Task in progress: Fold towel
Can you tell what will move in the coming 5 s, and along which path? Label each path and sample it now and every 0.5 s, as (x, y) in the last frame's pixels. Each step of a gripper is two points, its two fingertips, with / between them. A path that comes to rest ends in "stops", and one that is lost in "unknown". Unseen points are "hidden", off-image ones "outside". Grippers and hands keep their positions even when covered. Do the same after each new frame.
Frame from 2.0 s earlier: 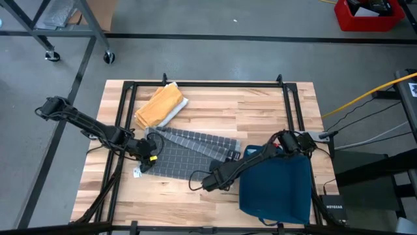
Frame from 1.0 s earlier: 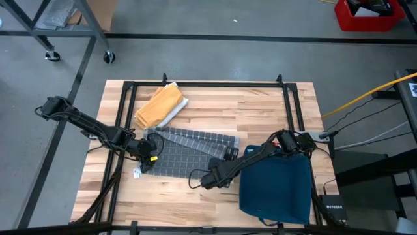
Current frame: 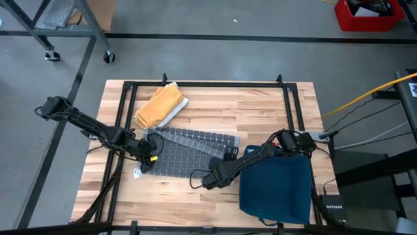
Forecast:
grey checked towel: (189, 155) (189, 155) (189, 154) (189, 154) (189, 154) (189, 154) (189, 154) (189, 154) (189, 154) (189, 157) (188, 169)
robot's left gripper: (154, 162)/(154, 163) (154, 162)/(154, 163) (154, 162)/(154, 163) (154, 162)/(154, 163) (154, 162)/(154, 163) (154, 162)/(154, 163) (154, 161)/(155, 163) (169, 162)/(169, 162) (162, 174)/(162, 174) (160, 168)/(160, 168) (159, 168)/(159, 168)
robot's right gripper: (228, 163)/(230, 157) (228, 162)/(229, 156) (228, 160)/(228, 157) (227, 157)/(227, 156) (229, 137)/(229, 137) (234, 133)/(235, 132) (234, 140)/(239, 135) (220, 135)/(223, 129) (214, 141)/(215, 134) (215, 152)/(216, 146) (206, 184)/(207, 178)

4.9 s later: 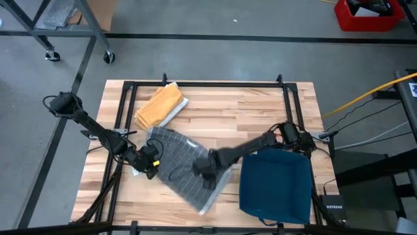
grey checked towel: (188, 168) (189, 171) (189, 174) (189, 175) (189, 174) (191, 171) (198, 165) (199, 164) (199, 164) (197, 164) (189, 166)
robot's left gripper: (160, 167)/(160, 167) (158, 169)/(158, 169) (163, 168)/(163, 168) (150, 158)/(150, 158) (150, 156)/(150, 156) (150, 156)/(150, 156) (151, 157)/(151, 157) (162, 163)/(162, 163) (179, 169)/(179, 169) (178, 179)/(178, 179) (162, 173)/(162, 173)
robot's right gripper: (208, 176)/(209, 169) (205, 206)/(207, 199) (192, 174)/(195, 168) (190, 146)/(193, 140) (184, 143)/(186, 137) (188, 138)/(191, 133) (204, 138)/(208, 133) (198, 133)/(202, 129) (188, 136)/(191, 130) (183, 133)/(186, 127) (191, 145)/(193, 139)

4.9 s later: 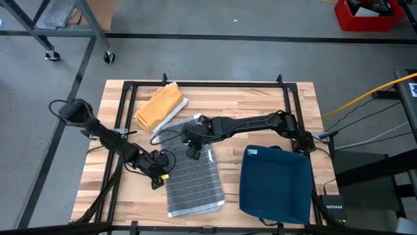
robot's left gripper: (166, 175)/(166, 175) (156, 180)/(156, 180) (157, 175)/(157, 175) (158, 175)/(158, 175) (158, 175)/(158, 175) (158, 175)/(158, 175) (159, 175)/(159, 175) (161, 182)/(160, 182) (163, 179)/(158, 187) (166, 187)/(160, 194) (168, 191)/(161, 197)
robot's right gripper: (190, 141)/(193, 135) (194, 158)/(194, 151) (186, 158)/(186, 151) (189, 134)/(191, 128) (196, 134)/(198, 129) (203, 135)/(206, 130) (204, 133)/(208, 128) (202, 151)/(202, 144) (211, 183)/(209, 176) (217, 197)/(214, 191) (213, 203)/(209, 197)

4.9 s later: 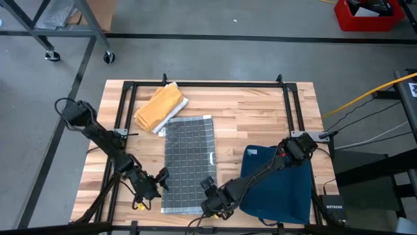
grey checked towel: (190, 164) (190, 164) (190, 164) (190, 164) (190, 164) (190, 164) (190, 164) (190, 165) (189, 166) (185, 172) (182, 173)
robot's left gripper: (168, 191)/(161, 197) (168, 191)/(161, 197) (169, 191)/(162, 197) (170, 190)/(163, 195) (172, 191)/(166, 197) (169, 187)/(163, 193) (166, 190)/(159, 195) (170, 190)/(164, 196) (169, 194)/(166, 197) (165, 203)/(165, 204) (164, 207)/(164, 207)
robot's right gripper: (212, 203)/(208, 197) (212, 207)/(209, 201) (215, 214)/(211, 207) (213, 210)/(209, 204) (212, 210)/(209, 204) (212, 211)/(209, 204) (213, 211)/(209, 204) (212, 211)/(209, 205) (211, 211)/(210, 207) (209, 213)/(209, 213) (205, 210)/(205, 209)

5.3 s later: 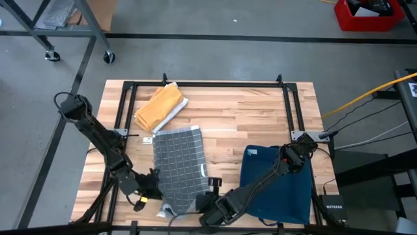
grey checked towel: (180, 173) (178, 168) (175, 163) (171, 164) (170, 164) (170, 164) (170, 164) (175, 162) (179, 163) stops
robot's left gripper: (163, 200)/(163, 200) (157, 192)/(157, 192) (151, 181)/(151, 181) (147, 174)/(148, 175) (141, 164)/(145, 166) (147, 171)/(149, 175) (143, 159)/(146, 163) (151, 171)/(151, 176) (153, 174)/(152, 180) (155, 189)/(153, 195) (158, 193)/(155, 199)
robot's right gripper: (204, 199)/(204, 199) (196, 179)/(196, 178) (192, 161)/(192, 161) (192, 160)/(193, 155) (193, 168)/(193, 161) (190, 182)/(189, 175) (186, 178)/(186, 171) (192, 175)/(192, 169) (197, 176)/(197, 170) (199, 192)/(198, 186) (197, 198)/(196, 191)

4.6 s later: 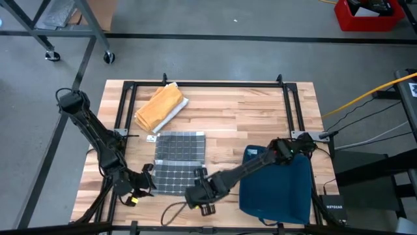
grey checked towel: (179, 163) (179, 163) (179, 163) (180, 164) (178, 171) (175, 177) (174, 172) (174, 162) (175, 153) (177, 149) (177, 146)
robot's left gripper: (156, 190)/(153, 196) (158, 192)/(155, 198) (157, 188)/(155, 194) (157, 188)/(156, 193) (155, 198)/(155, 198) (152, 210)/(152, 210) (150, 193)/(150, 193) (149, 177)/(149, 177) (149, 160)/(149, 160) (154, 145)/(155, 145) (158, 138)/(158, 138)
robot's right gripper: (198, 195)/(197, 189) (196, 198)/(196, 191) (196, 201)/(195, 194) (195, 200)/(195, 194) (196, 200)/(196, 199) (196, 209)/(196, 209) (189, 195)/(189, 195) (187, 180)/(187, 180) (186, 166)/(186, 166) (195, 157)/(195, 157) (197, 147)/(197, 147)

